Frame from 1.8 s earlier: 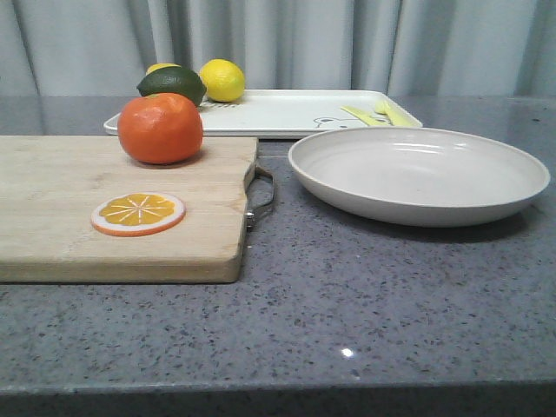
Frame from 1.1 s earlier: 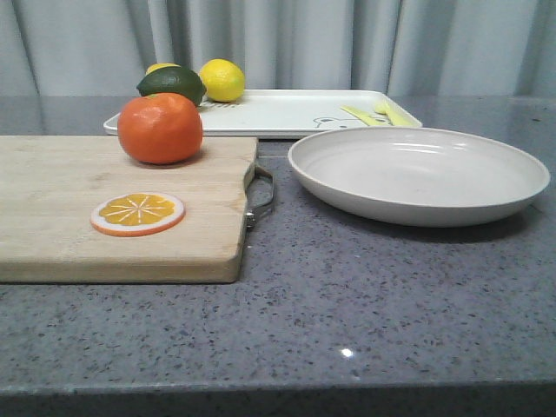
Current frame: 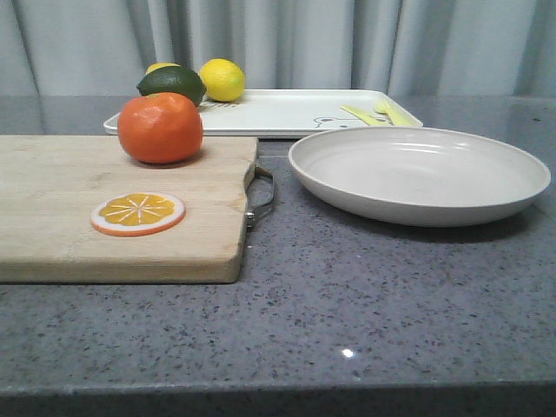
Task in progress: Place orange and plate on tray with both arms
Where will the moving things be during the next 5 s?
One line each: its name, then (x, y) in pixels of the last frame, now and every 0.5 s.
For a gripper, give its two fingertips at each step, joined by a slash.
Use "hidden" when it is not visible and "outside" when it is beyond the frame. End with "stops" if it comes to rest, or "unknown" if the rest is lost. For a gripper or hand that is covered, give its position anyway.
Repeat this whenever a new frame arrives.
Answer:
whole orange: (160, 129) (160, 129) (160, 129) (160, 129) (160, 129) (160, 129) (158, 128) (182, 109) (292, 93) (391, 133) (392, 149)
robot's left gripper: outside outside outside outside (32, 8)/outside (164, 89)/(223, 79) (178, 132)/(235, 125) (188, 129)/(234, 123) (347, 66)/(404, 57) (430, 135)/(494, 134) (422, 147)/(501, 148)

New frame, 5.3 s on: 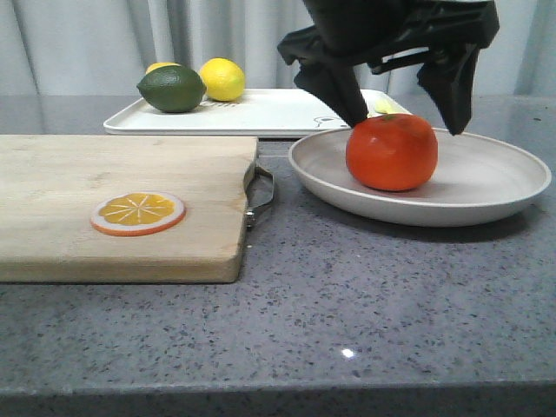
whole orange: (392, 152) (392, 152) (392, 152) (392, 152) (391, 152) (390, 152) (389, 152) (370, 127) (321, 71) (289, 65) (280, 82)
round white plate: (419, 176) (419, 176) (419, 176) (419, 176) (418, 177) (418, 177) (418, 177) (398, 146) (341, 89) (305, 80) (293, 94)
robot's left gripper: (425, 132)/(511, 130) (432, 43)/(506, 30) outside outside (54, 19)/(90, 4) (47, 31)/(78, 20) (49, 29)/(77, 18) (49, 29)/(77, 18) (49, 28)/(77, 17) (49, 25)/(77, 15) (50, 21)/(78, 11)
robot's right gripper: outside outside outside outside (538, 109)/outside (517, 158)/outside (530, 156)/(536, 157) (511, 106)/(516, 107) (433, 75)/(436, 76) (387, 63)/(390, 64) (372, 90)/(375, 90)

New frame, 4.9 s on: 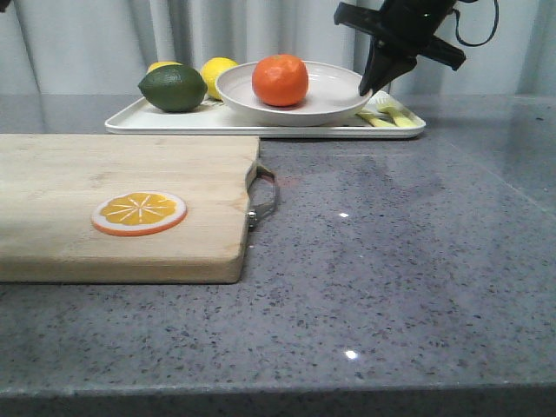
whole orange: (280, 81) (279, 85) (275, 95) stops
round white plate: (294, 94) (292, 95) (289, 106) stops
robot's left gripper: (50, 22)/(78, 13) (51, 17)/(79, 6) (52, 16)/(80, 5) (51, 16)/(80, 5) (51, 16)/(79, 5) (63, 11)/(66, 10) (61, 22)/(61, 22) (67, 7)/(67, 7) (6, 21)/(6, 21) outside outside
robot's right gripper: (373, 85)/(376, 86) (370, 90)/(373, 91) (363, 88)/(374, 92) (361, 85)/(382, 94) (394, 40)/(394, 40) outside outside outside outside outside outside

